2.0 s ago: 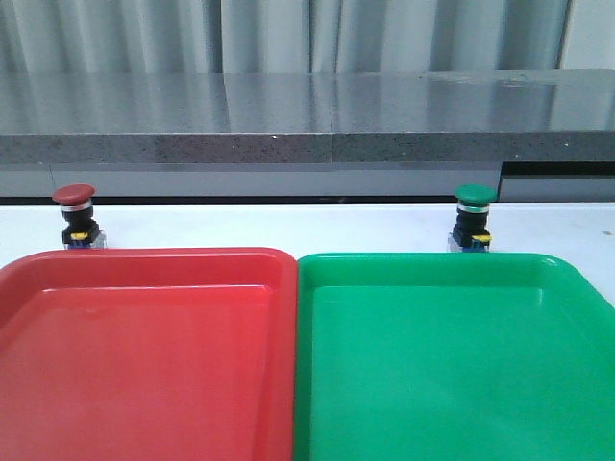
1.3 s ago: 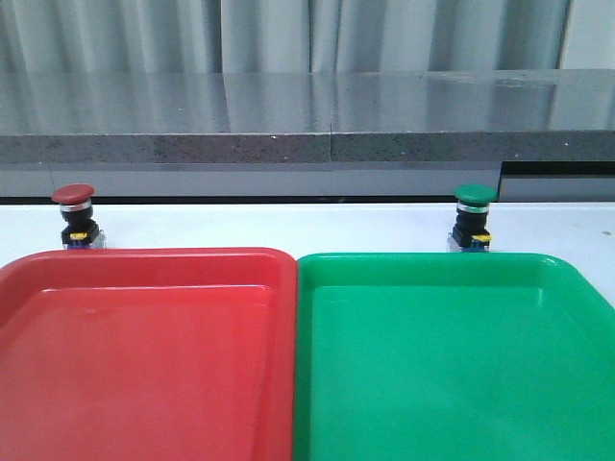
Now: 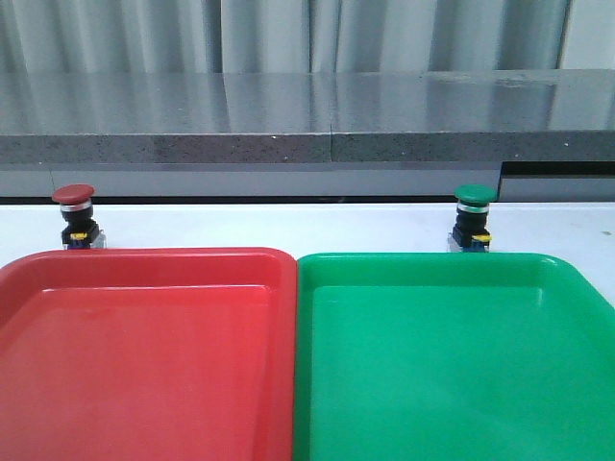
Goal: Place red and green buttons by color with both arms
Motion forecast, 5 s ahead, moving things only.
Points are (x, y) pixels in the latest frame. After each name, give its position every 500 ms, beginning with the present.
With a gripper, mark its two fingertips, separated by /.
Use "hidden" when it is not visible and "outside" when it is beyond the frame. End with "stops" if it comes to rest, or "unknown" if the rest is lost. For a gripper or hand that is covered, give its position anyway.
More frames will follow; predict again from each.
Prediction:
red mushroom push button: (79, 219) (79, 219) (79, 219) (79, 219) (79, 219) (79, 219) (79, 219) (76, 220) (69, 163) (67, 153) (67, 204)
robot's left gripper: outside outside outside/(57, 122) (52, 181)/(123, 171) (80, 226)/(145, 218) (86, 235)/(150, 228) (99, 236)/(145, 232) (105, 238)/(135, 236) (102, 188)/(131, 185) (101, 167)/(133, 162) (97, 222)/(134, 217)

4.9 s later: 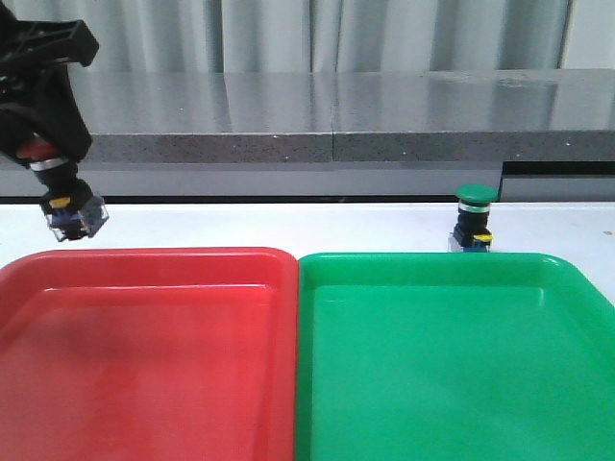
red mushroom push button: (63, 190) (84, 257) (88, 277) (90, 288) stops
robot's left gripper: (92, 205)/(128, 199) (112, 267)/(148, 264) (117, 296)/(153, 293) (106, 295)/(166, 289) (54, 174)/(116, 162) outside outside stops

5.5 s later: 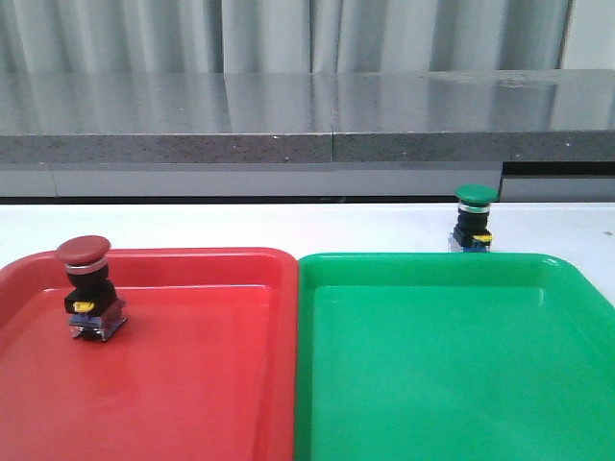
green mushroom push button: (473, 221) (473, 221) (473, 221) (473, 221) (473, 221) (473, 221) (473, 221) (473, 221) (473, 221) (473, 218) (475, 202)
robot's right gripper: outside outside outside outside outside outside outside (510, 37)/(593, 51) (440, 133)/(508, 139) (436, 208)/(501, 211) (450, 214)/(485, 216)

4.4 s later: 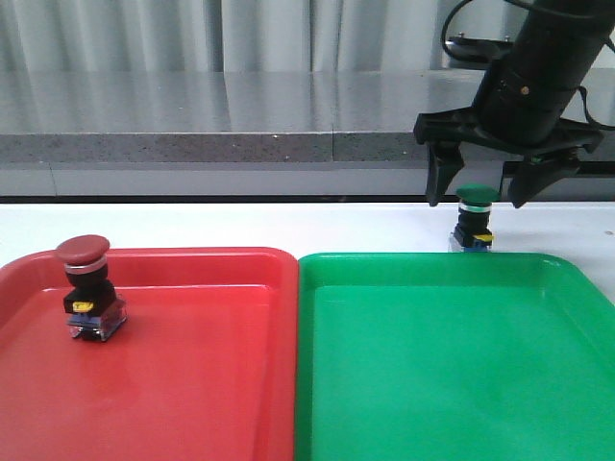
green mushroom push button: (473, 221) (475, 205) (476, 199) (474, 233) (472, 268) (471, 282) stops
robot's right gripper: (436, 202)/(502, 205) (450, 214)/(486, 216) (456, 160)/(493, 163) (463, 172)/(508, 176) (443, 243)/(488, 248) (438, 264)/(490, 269) (417, 210)/(485, 217) (498, 14)/(575, 18) outside stops

